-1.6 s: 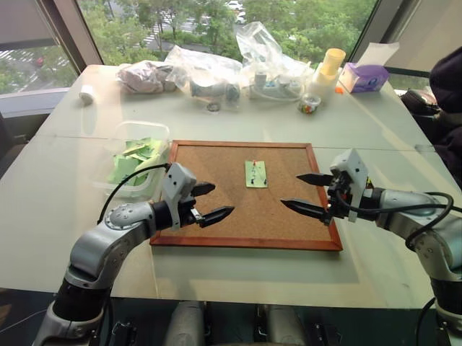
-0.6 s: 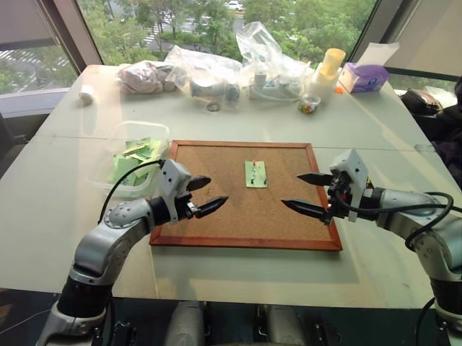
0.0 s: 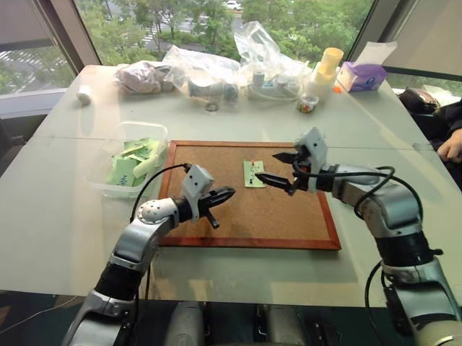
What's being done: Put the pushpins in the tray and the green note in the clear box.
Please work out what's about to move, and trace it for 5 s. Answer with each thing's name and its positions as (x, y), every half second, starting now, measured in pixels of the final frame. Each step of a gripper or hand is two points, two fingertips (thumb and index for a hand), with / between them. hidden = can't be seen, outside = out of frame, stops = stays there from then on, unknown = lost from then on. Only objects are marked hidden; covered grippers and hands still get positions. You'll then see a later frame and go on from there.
red pushpin: (252, 163) (250, 163) (251, 161) (258, 145) (331, 149) (341, 177) hidden hidden (339, 177) stops
blue pushpin: (263, 182) (262, 182) (261, 182) (261, 182) (260, 182) (258, 183) (258, 183) (258, 183) (257, 183) (274, 180) (319, 173)
left gripper: (234, 189)/(235, 191) (231, 190)/(233, 192) (229, 190)/(231, 192) (229, 190)/(230, 192) (229, 191)/(230, 193) (227, 192)/(230, 194) stops
right gripper: (254, 174)/(272, 156) (250, 169)/(260, 160) (248, 161)/(251, 160) (256, 145)/(259, 143) (329, 149)/(332, 146) (339, 178)/(342, 176) (319, 172)/(346, 166) (273, 177)/(295, 164) (252, 186)/(267, 174) (270, 181)/(277, 175) (316, 173)/(321, 170)
human hand: (438, 151)/(445, 160) (441, 159)/(450, 173) (443, 167)/(454, 183) (445, 168)/(456, 185) (443, 164)/(455, 181) (433, 154)/(446, 174) (428, 148)/(442, 168) stops

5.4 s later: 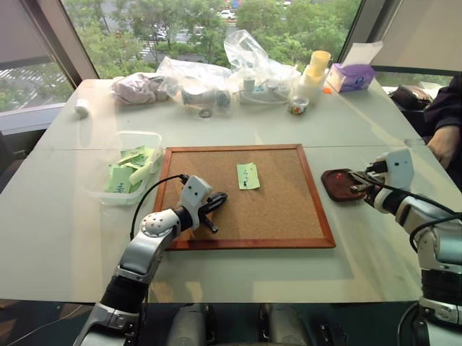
blue pushpin: (350, 173) (347, 178) hidden hidden (345, 185) (345, 185) hidden hidden hidden hidden hidden
black pushpin: (245, 184) (246, 184) (247, 184) (247, 184) (245, 184) (244, 184) (247, 169) (246, 178) (246, 178) (244, 177) (304, 150)
green paper note: (248, 176) (249, 176) (250, 177) (250, 177) (248, 176) (247, 176) (250, 162) (249, 170) (249, 169) (249, 172) (242, 189)
left gripper: (226, 193)/(227, 195) (227, 193)/(229, 195) (227, 193)/(230, 195) (227, 193)/(230, 195) (226, 193)/(227, 195) (224, 193)/(226, 195) (224, 193)/(226, 195) (213, 187)/(221, 192) (239, 167)/(247, 169) (247, 164)/(250, 165) (238, 178)/(241, 180)
right gripper: (348, 173)/(351, 171) (343, 174)/(351, 172) (336, 172)/(359, 169) (274, 177)/(283, 170) (240, 187)/(248, 180) (241, 184)/(243, 181) (244, 170)/(246, 167) (243, 179)/(245, 176) (243, 179)/(245, 176) (241, 178)/(243, 175) (302, 150)/(304, 148)
human hand: (428, 148)/(442, 168) (430, 149)/(443, 169) (431, 149)/(445, 169) (431, 149)/(445, 169) (428, 148)/(442, 168) (427, 147)/(440, 167) (427, 147)/(440, 167) (430, 149)/(444, 169) (429, 146)/(443, 167) (431, 149)/(445, 169) (437, 151)/(451, 172)

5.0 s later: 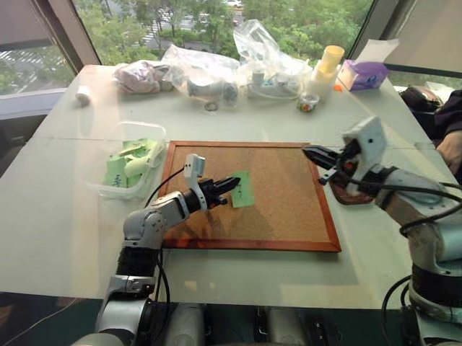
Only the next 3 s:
black pushpin: (304, 150) (358, 179) (353, 186) hidden hidden hidden hidden
green paper note: (242, 189) (243, 192) (243, 194) (238, 185) (205, 173) (169, 168) (133, 163)
left gripper: (238, 178)/(241, 180) (239, 182)/(242, 183) (239, 183)/(242, 185) (235, 174)/(238, 174) (211, 156)/(218, 159) (186, 145)/(198, 152) (160, 134)/(178, 145)
right gripper: (302, 150)/(304, 148) (355, 179)/(358, 177) (341, 187)/(363, 182) (318, 172)/(341, 160) (296, 174)/(315, 159) (284, 179)/(302, 162) (273, 183)/(289, 164)

